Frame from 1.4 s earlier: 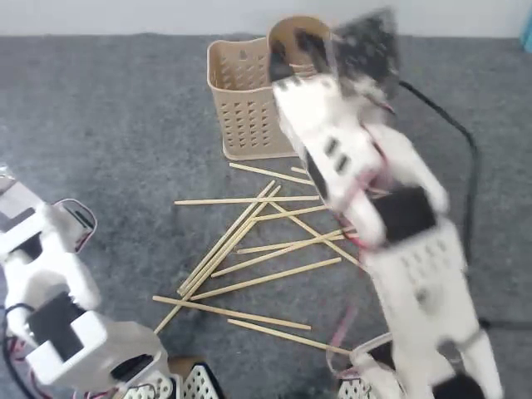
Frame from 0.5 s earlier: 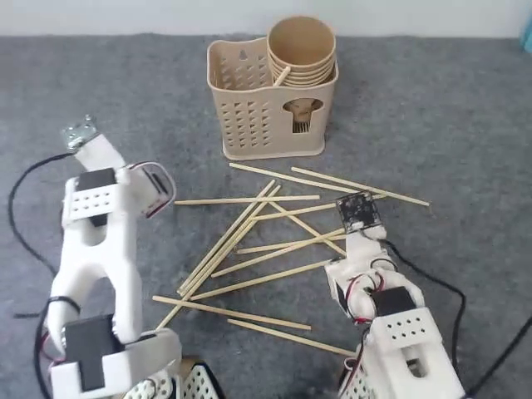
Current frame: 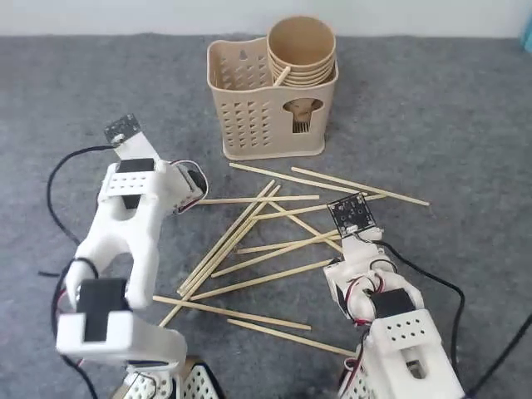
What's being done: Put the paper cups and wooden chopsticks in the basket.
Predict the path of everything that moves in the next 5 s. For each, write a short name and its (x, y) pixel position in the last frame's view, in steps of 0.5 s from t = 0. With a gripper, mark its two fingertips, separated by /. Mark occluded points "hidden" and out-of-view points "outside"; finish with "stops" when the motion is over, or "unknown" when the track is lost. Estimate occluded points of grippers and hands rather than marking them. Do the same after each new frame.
wooden chopstick: (247, 200) (226, 213) (205, 226) (175, 214) (127, 124) (148, 43) (193, 22) (229, 43) (249, 64) (257, 80) (257, 80)
wooden chopstick: (318, 208) (319, 212) (320, 217) stops
left gripper: (173, 209)/(183, 196) (166, 195)/(175, 186) (160, 181)/(167, 175) (144, 151)/(150, 149) (105, 81)/(111, 78) outside outside (199, 7)/(223, 3) (175, 9)/(203, 4) (137, 35)/(173, 27) (136, 145)/(170, 141)

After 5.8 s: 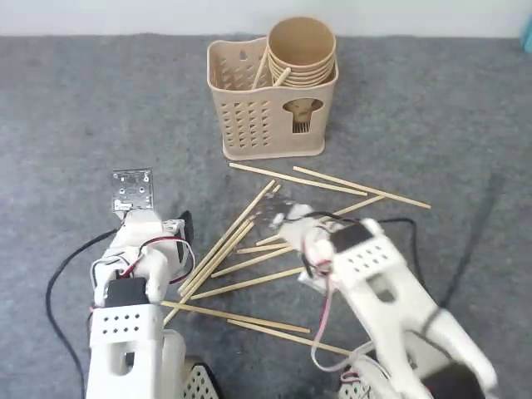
wooden chopstick: (266, 278) (266, 278) (265, 279) (268, 281) (290, 273) (329, 249) (368, 225) (393, 210) stops
wooden chopstick: (321, 220) (321, 220) (319, 215) (317, 207) (317, 207) (317, 207) (317, 207) (317, 207) (317, 207) (317, 207) (313, 202)
wooden chopstick: (283, 251) (281, 246) (273, 244) (264, 246) stops
wooden chopstick: (206, 276) (206, 276) (205, 276) (204, 270) (202, 261) stops
left gripper: (160, 214)/(187, 211) (138, 213)/(162, 205) (124, 212)/(146, 202) (123, 211)/(145, 201) (135, 212)/(158, 204) (165, 213)/(188, 212) (195, 215)/(218, 220) (227, 208)/(249, 217) (261, 206)/(278, 221) (293, 201)/(306, 219) (309, 198)/(314, 208)
right gripper: (304, 268)/(318, 251) (287, 276)/(297, 256) (269, 282)/(275, 263) (261, 284)/(265, 273) (283, 272)/(287, 268) (325, 245)/(330, 244) (366, 218)/(374, 220) (391, 201)/(400, 205) stops

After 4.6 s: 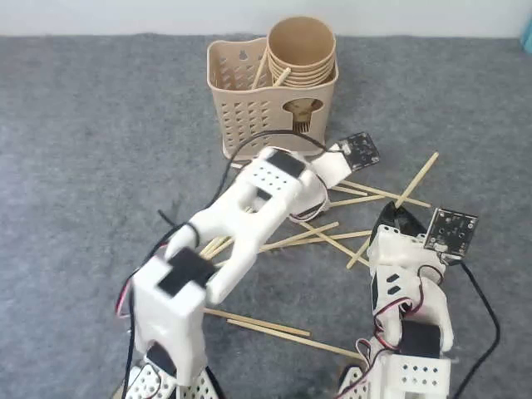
wooden chopstick: (393, 210) (393, 210) (393, 210) (408, 210) (430, 182) (441, 176) (440, 176) (423, 161) (373, 104) (323, 46) (276, 10)
wooden chopstick: (317, 207) (313, 200) (324, 213) (287, 173) (231, 73) (223, 11) (243, 19) (256, 68) (255, 74) (254, 80) (254, 81)
left gripper: (299, 199)/(311, 218) (311, 198)/(314, 205) (319, 210)/(322, 217) (284, 171)/(289, 176) (227, 78)/(233, 80) (221, 1)/(227, 1) (231, 5)/(242, 4) (217, 34)/(247, 32) (186, 88)/(212, 84) (155, 142)/(177, 137) (153, 151)/(174, 146)
right gripper: (391, 201)/(400, 205) (391, 201)/(400, 205) (391, 201)/(400, 205) (407, 201)/(416, 205) (427, 175)/(436, 180) (438, 170)/(447, 175) (436, 170)/(446, 175) (419, 154)/(430, 160) (372, 94)/(384, 97) (325, 34)/(338, 35) (272, 4)/(285, 4)

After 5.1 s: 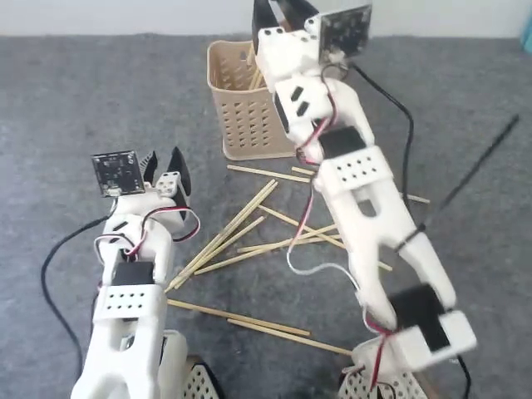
wooden chopstick: (267, 4) hidden (266, 96) stops
wooden chopstick: (325, 237) (325, 237) (325, 237) (325, 237) (325, 237) (325, 237) (326, 239) (323, 243) (315, 239) (330, 194) (399, 212)
wooden chopstick: (267, 249) (267, 249) (267, 249) (267, 249) (267, 249) (267, 249) (267, 252) (267, 254) (268, 272) (269, 286) (269, 288)
left gripper: (154, 150)/(175, 146) (154, 150)/(175, 146) (154, 150)/(175, 146) (157, 153)/(178, 150) (159, 155)/(180, 153) (162, 155)/(183, 153) (163, 155)/(185, 154) (163, 155)/(185, 154) (163, 155)/(185, 154) (183, 169)/(205, 172) (240, 206)/(257, 221)
right gripper: (261, 0)/(274, 0) (268, 12)/(293, 7) (303, 116)/(331, 108) (310, 182)/(333, 172) (313, 236)/(332, 224) (308, 237)/(325, 223) (299, 240)/(313, 224) (297, 236)/(305, 226) (298, 229)/(303, 224) (317, 172)/(327, 169) (399, 182)/(413, 184)

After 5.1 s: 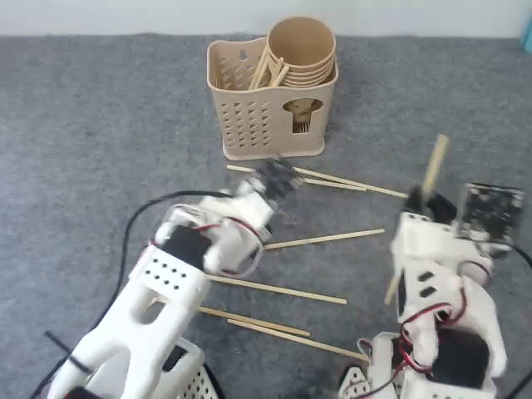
wooden chopstick: (416, 219) (439, 234) (462, 248) (467, 241) (460, 221) (444, 185) (393, 111) (325, 33) (265, 4) hidden (228, 78)
wooden chopstick: (310, 241) (310, 241) (310, 241) (299, 222) (281, 190) (209, 159) (103, 156) (77, 159) (83, 156) (85, 157) (94, 148)
left gripper: (254, 214)/(269, 232) (278, 219)/(289, 238) (303, 224)/(309, 244) (300, 211)/(305, 226) (280, 185)/(285, 193) (207, 157)/(213, 160) (99, 155)/(107, 154) (77, 162)/(85, 158) (86, 160)/(93, 157) (87, 162)/(95, 158) (96, 151)/(105, 148)
right gripper: (418, 188)/(433, 191) (442, 207)/(456, 212) (467, 227)/(479, 233) (474, 221)/(485, 228) (469, 198)/(481, 204) (449, 164)/(463, 168) (394, 92)/(411, 94) (321, 23)/(340, 24) (256, 0)/(274, 0) (238, 0)/(280, 0) (263, 28)/(301, 30)

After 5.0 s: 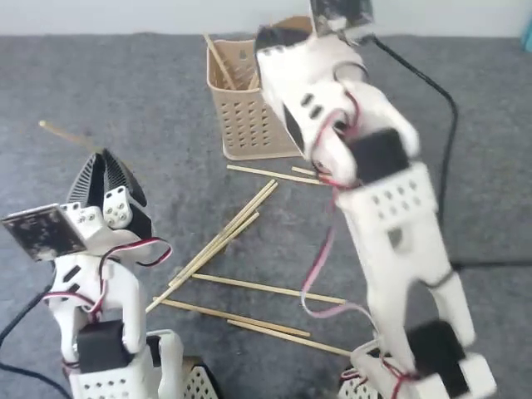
wooden chopstick: (94, 148) (112, 78) (185, 8) (263, 57) (262, 63) stops
wooden chopstick: (269, 288) (269, 288) (269, 288) (269, 288) (269, 288) (269, 288) (269, 288) (269, 288) (269, 293) (274, 292) (318, 239)
left gripper: (96, 151)/(105, 148) (117, 82)/(125, 80) (182, 3)/(190, 2) (221, 17)/(269, 25) (210, 75)/(259, 81) (152, 166)/(192, 165) (103, 197)/(132, 187) (100, 203)/(125, 191) (100, 203)/(125, 191) (100, 203)/(125, 191) (125, 203)/(150, 195)
right gripper: (263, 28)/(301, 30) (311, 179)/(345, 165) (347, 233)/(378, 226) (343, 262)/(371, 256) (335, 267)/(362, 259) (293, 291)/(314, 272) (254, 306)/(269, 283) (258, 306)/(269, 283) (261, 296)/(265, 288) (263, 288)/(268, 283) (312, 236)/(322, 232)

